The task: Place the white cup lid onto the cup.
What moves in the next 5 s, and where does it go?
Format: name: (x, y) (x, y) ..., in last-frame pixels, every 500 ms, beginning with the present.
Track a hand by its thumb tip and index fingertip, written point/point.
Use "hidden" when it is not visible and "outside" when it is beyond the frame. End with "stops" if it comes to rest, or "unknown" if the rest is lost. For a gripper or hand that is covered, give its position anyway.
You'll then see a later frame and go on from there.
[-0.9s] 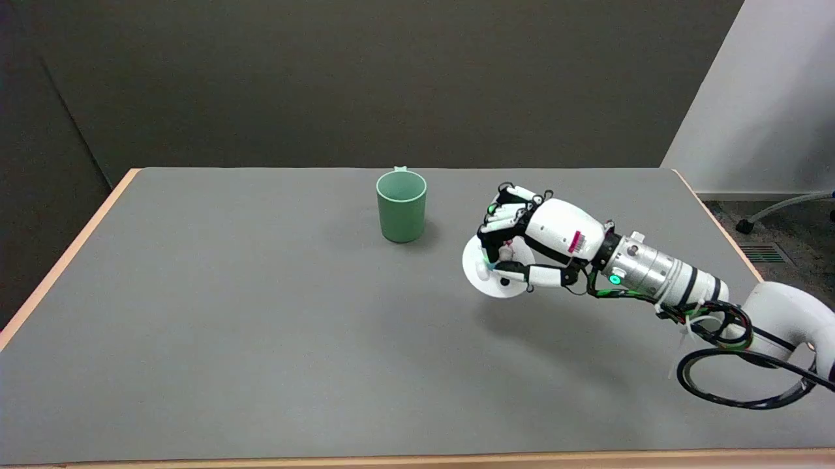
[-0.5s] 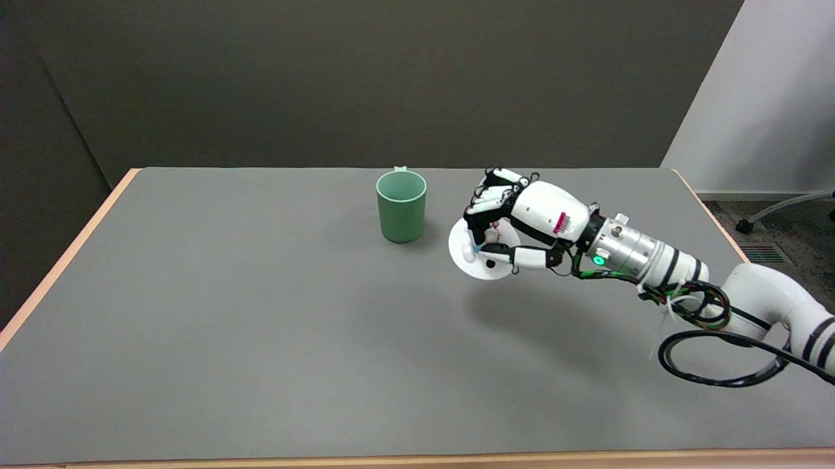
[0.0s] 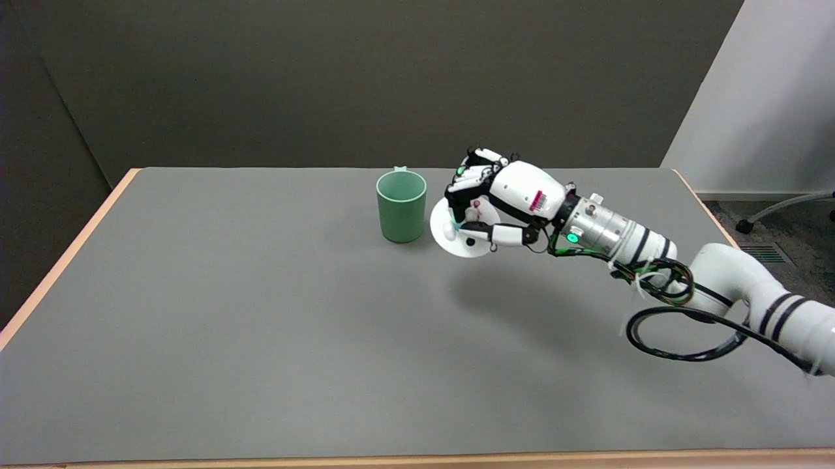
white cup lid: (463, 225) (438, 207) (420, 191) (402, 180) (390, 175) (397, 171) (402, 176) (407, 181) stops
white five-fingered robot hand: (461, 231)/(458, 219) (436, 210)/(434, 198) (415, 192)/(414, 181) (395, 179)/(394, 168) (381, 171)/(380, 160) (386, 165)/(385, 156) (391, 171)/(391, 162) (397, 176)/(397, 167) (395, 170)/(384, 151) (394, 164)/(370, 135) (447, 152)/(427, 121)

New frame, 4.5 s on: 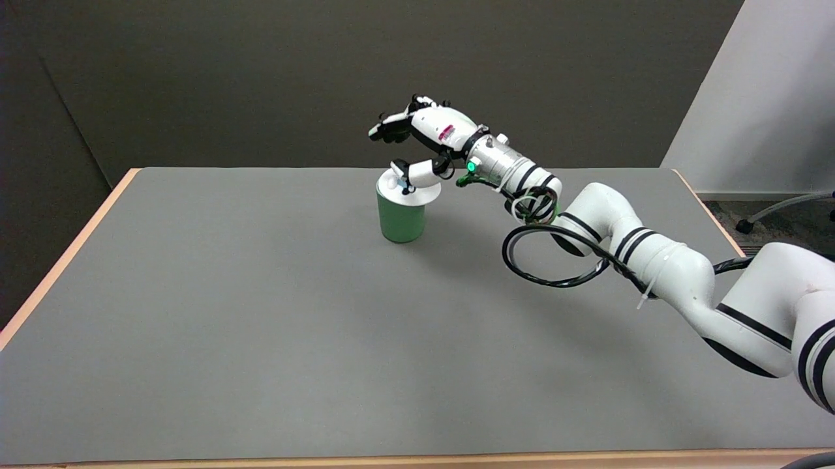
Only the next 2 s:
white five-fingered robot hand: (394, 164)/(370, 135) (447, 152)/(427, 121) (499, 139)/(484, 106) (548, 131)/(537, 96) (583, 143)/(573, 108)

